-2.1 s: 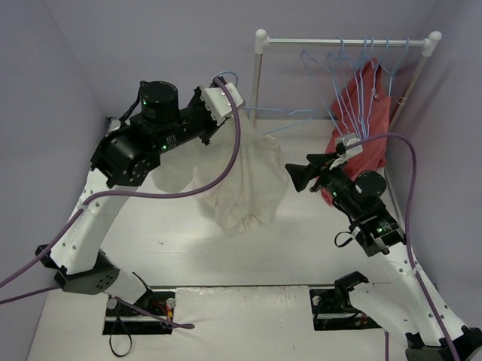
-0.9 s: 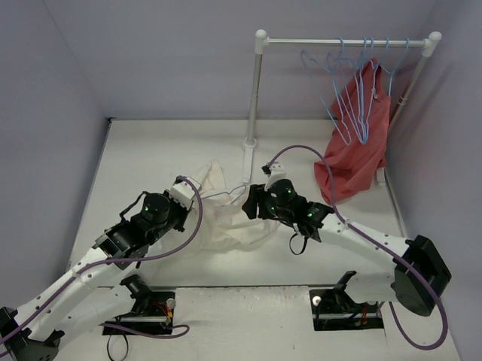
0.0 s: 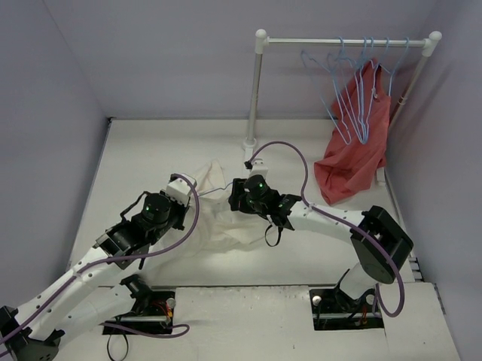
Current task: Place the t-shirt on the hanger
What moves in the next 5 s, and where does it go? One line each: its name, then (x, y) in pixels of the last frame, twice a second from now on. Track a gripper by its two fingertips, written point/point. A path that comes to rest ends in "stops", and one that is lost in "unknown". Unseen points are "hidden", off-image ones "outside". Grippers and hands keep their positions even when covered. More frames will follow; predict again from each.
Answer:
white t-shirt: (209, 222) (209, 222) (209, 222) (211, 221) (215, 219) (216, 216) (217, 211) (220, 195) (213, 199) (214, 214) (216, 214)
light blue wire hanger: (196, 200) (197, 200) (197, 201) (197, 202) (209, 205) (211, 197) (209, 186) (210, 165) (211, 165) (222, 187) (223, 188)
robot's left gripper: (186, 205)/(188, 205) (187, 205)/(189, 206) (187, 206)/(188, 207) (188, 207)/(189, 207) (197, 213)/(198, 214) (209, 193)/(210, 194) (209, 187)/(210, 188) (209, 166)/(210, 167) (211, 168)/(213, 169) (221, 188)/(222, 189) (221, 187)/(222, 188)
robot's right gripper: (230, 200)/(244, 199) (231, 198)/(245, 197) (229, 200)/(242, 200) (239, 200)/(241, 200) (259, 184)/(261, 184) (246, 177)/(247, 176) (250, 168)/(252, 166) (268, 145)/(270, 143) (245, 159)/(247, 157) (242, 177)/(243, 175) (241, 182)/(242, 180)

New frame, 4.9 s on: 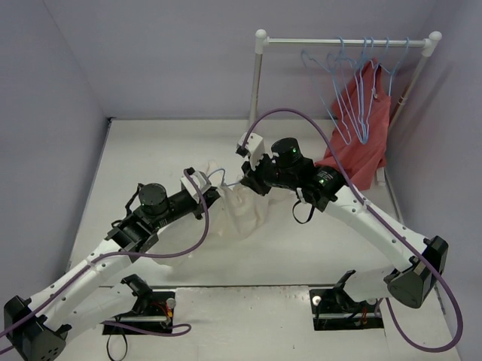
white t-shirt: (215, 214) (217, 213) (220, 211) (221, 212) (220, 209) (220, 207) (225, 208) (236, 204) (240, 197) (262, 150) (290, 173)
light blue wire hanger: (223, 189) (222, 185) (221, 184) (225, 188) (228, 185) (231, 184) (227, 180) (224, 167) (227, 151) (248, 82) (297, 106)
robot's left gripper: (222, 189)/(223, 191) (222, 184)/(223, 186) (221, 186)/(222, 187) (224, 190)/(225, 191) (229, 186)/(230, 187) (232, 185)/(233, 186) (231, 182)/(232, 184) (205, 174)/(207, 178) (167, 158)/(178, 168) (110, 123)/(139, 132) (112, 133)/(142, 141)
robot's right gripper: (241, 182)/(242, 180) (238, 185)/(242, 179) (260, 167)/(269, 155) (271, 183)/(279, 167) (267, 188)/(270, 180) (264, 192)/(266, 186) (262, 191)/(263, 188) (267, 178)/(267, 175) (272, 166)/(273, 163) (298, 109)/(300, 105) (334, 145)/(337, 143)

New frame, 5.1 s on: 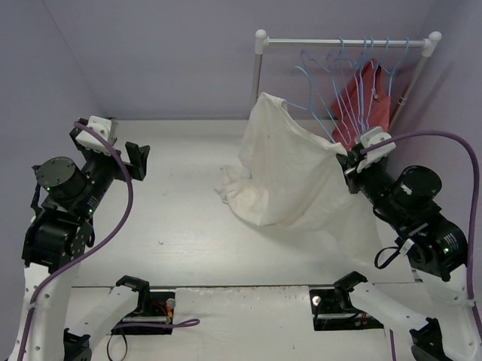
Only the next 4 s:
white t-shirt: (297, 180) (298, 172) (300, 143) (290, 149) (292, 149) (291, 147) (287, 152) (282, 154) (282, 154)
light blue wire hanger: (310, 114) (318, 92) (332, 63) (314, 82) (313, 76) (313, 71) (301, 79) (297, 81) (296, 82)
robot's left gripper: (121, 137)/(149, 145) (135, 144)/(161, 151) (137, 147)/(163, 154) (145, 154)/(169, 160) (145, 156)/(169, 161) (145, 156)/(169, 161) (144, 157)/(168, 162) (144, 164)/(167, 169) (129, 176)/(155, 181)
robot's right gripper: (337, 153)/(340, 151) (333, 122)/(336, 121) (336, 87)/(339, 87) (315, 109)/(317, 109) (315, 108)/(317, 107) (320, 103)/(323, 102) (307, 108)/(309, 108) (295, 124)/(322, 120) (347, 151)/(387, 149)

